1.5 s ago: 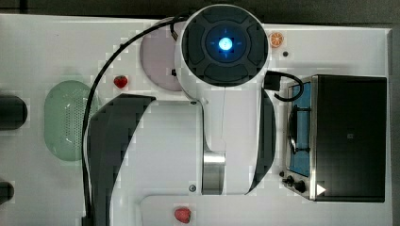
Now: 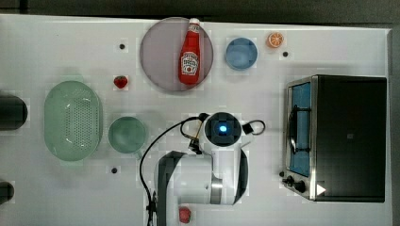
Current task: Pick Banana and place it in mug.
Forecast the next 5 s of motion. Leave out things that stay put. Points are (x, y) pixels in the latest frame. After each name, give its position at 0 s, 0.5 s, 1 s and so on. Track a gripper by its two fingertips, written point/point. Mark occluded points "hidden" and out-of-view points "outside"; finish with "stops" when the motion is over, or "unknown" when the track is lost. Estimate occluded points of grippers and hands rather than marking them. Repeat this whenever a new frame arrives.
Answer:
yellow banana: hidden hidden hidden hidden (208, 130) hidden hidden hidden (124, 128) hidden hidden
gripper: (228, 159)/(201, 150) (222, 143)/(196, 139) (220, 145)/(197, 142) (218, 137)/(206, 136) (220, 142)/(207, 140) (217, 140)/(202, 137) (152, 147)/(136, 143) (111, 158)/(96, 152) (115, 155)/(103, 148) (127, 147)/(109, 135) (131, 148)/(106, 132)

